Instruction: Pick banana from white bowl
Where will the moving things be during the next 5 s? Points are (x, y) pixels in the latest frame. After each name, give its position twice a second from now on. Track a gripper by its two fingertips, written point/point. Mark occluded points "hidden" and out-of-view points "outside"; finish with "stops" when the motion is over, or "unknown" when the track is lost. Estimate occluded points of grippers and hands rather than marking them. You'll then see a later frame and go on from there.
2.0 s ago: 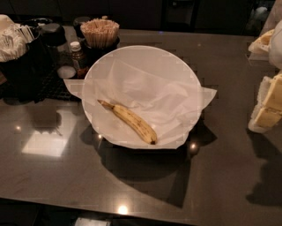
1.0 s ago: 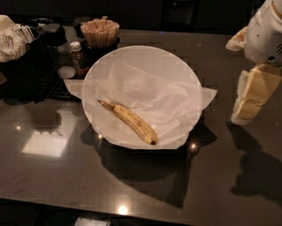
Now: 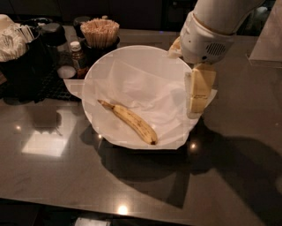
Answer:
robot gripper: (193, 116)/(170, 55) (186, 115)/(166, 52) (178, 114)/(162, 49) (170, 113)/(154, 47) (161, 112)/(145, 46) (160, 117)/(146, 56) (158, 122)/(147, 67) (152, 118)/(143, 75) (147, 116)/(141, 76) (139, 117)/(138, 79) (137, 121)/(139, 84)

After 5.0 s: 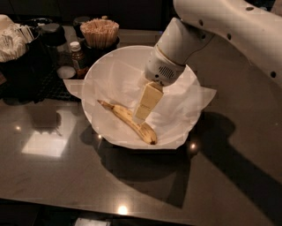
yellow banana: (132, 121) (132, 121) (132, 121) (132, 121) (132, 121) (132, 121) (134, 123) (137, 126) stops
robot gripper: (137, 121)/(139, 84) (136, 126)/(140, 88) (134, 127)/(140, 93) (134, 128)/(139, 96) (133, 128)/(138, 98) (133, 129)/(138, 101) (133, 126)/(137, 104) (131, 128)/(136, 106) (130, 133)/(136, 106) (130, 136)/(135, 105) (131, 133)/(136, 106)

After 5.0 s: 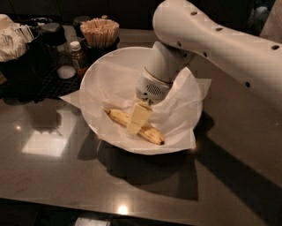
yellow banana: (136, 125) (137, 126) (139, 127) (140, 126) (144, 122) (150, 117) (158, 113) (147, 115) (143, 115) (144, 115) (146, 117)
white paper liner: (139, 109) (138, 110) (138, 111) (138, 112) (141, 114) (146, 115) (155, 113) (146, 105) (144, 103) (144, 104) (145, 108)
robot gripper: (131, 133)/(136, 106) (132, 132)/(137, 111) (133, 132)/(138, 115) (134, 132)/(139, 115) (140, 128)/(142, 111) (146, 124)/(145, 106) (154, 120)/(150, 103) (145, 122)/(141, 105) (141, 122)/(137, 105) (141, 122)/(137, 105) (143, 124)/(139, 106)

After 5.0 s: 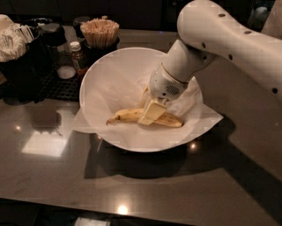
yellow banana: (146, 117) (145, 120) (145, 121) (145, 121) (145, 121) (145, 121) (145, 121) (144, 122) (144, 122) (144, 122) (148, 120)
robot gripper: (143, 124)/(139, 106) (146, 128)/(141, 90) (147, 132)/(141, 77) (145, 124)/(142, 87) (145, 114)/(143, 99) (146, 121)/(144, 103) (146, 130)/(145, 107) (148, 132)/(146, 111) (149, 134)/(146, 113) (147, 131)/(146, 113) (150, 128)/(148, 111)

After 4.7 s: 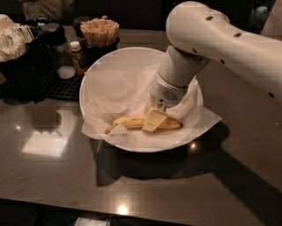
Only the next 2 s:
yellow banana: (145, 122) (150, 119) (155, 109) (161, 97) (167, 84)
white paper liner: (147, 109) (151, 109) (156, 109) (161, 110) (166, 110)
robot gripper: (147, 131)/(146, 113) (151, 127)/(149, 110) (156, 118)/(154, 100) (161, 106)/(158, 87) (165, 94)/(162, 74)

